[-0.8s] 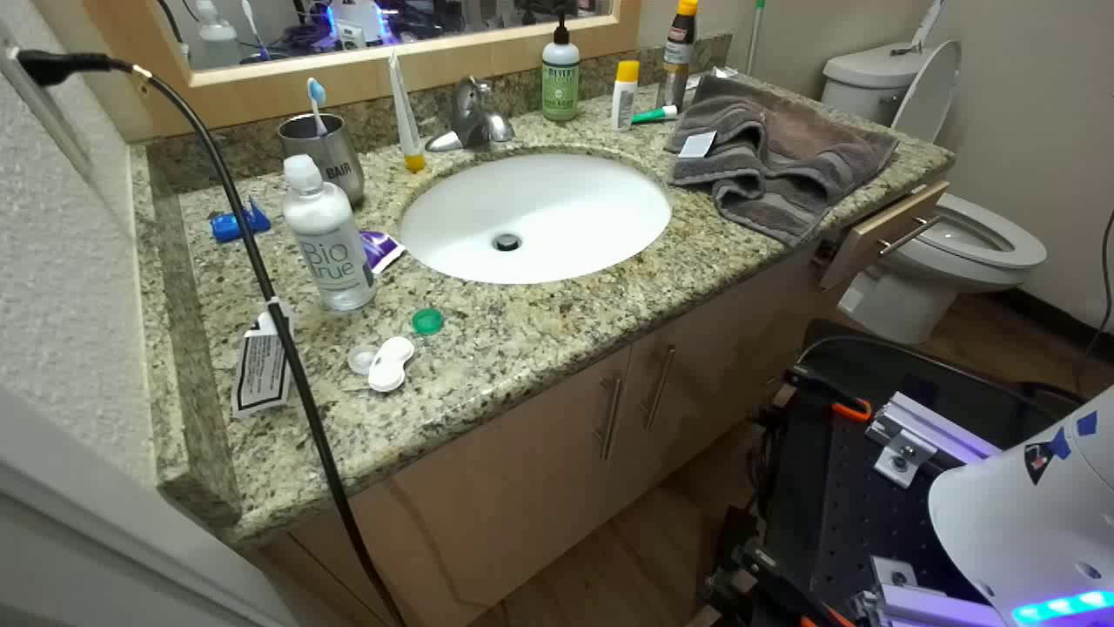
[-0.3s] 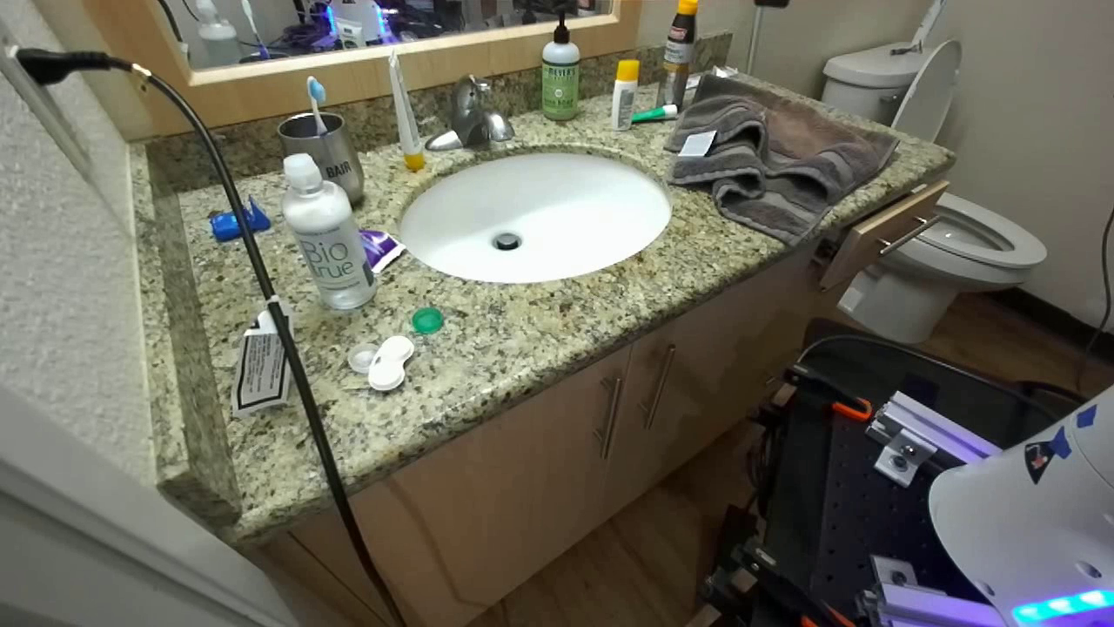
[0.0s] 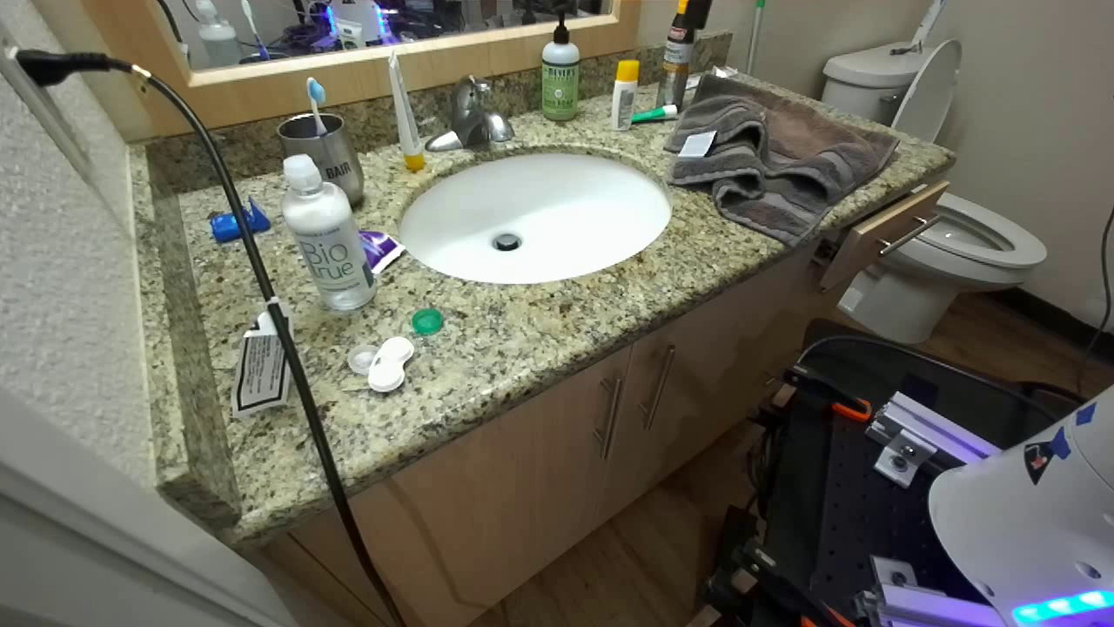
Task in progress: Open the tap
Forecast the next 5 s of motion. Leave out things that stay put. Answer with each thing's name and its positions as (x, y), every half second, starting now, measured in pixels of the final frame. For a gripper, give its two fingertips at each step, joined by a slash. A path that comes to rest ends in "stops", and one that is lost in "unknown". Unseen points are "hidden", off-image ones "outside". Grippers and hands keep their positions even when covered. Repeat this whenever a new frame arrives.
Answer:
black robot gripper: (694, 28)/(701, 19) (652, 33)/(675, 24) (565, 35)/(620, 34) (504, 43)/(579, 45) (502, 63)/(573, 61) (493, 76)/(559, 74) (476, 81)/(538, 83) (458, 87)/(517, 93) (456, 84)/(502, 88) (461, 77)/(490, 77) (467, 70)/(478, 66)

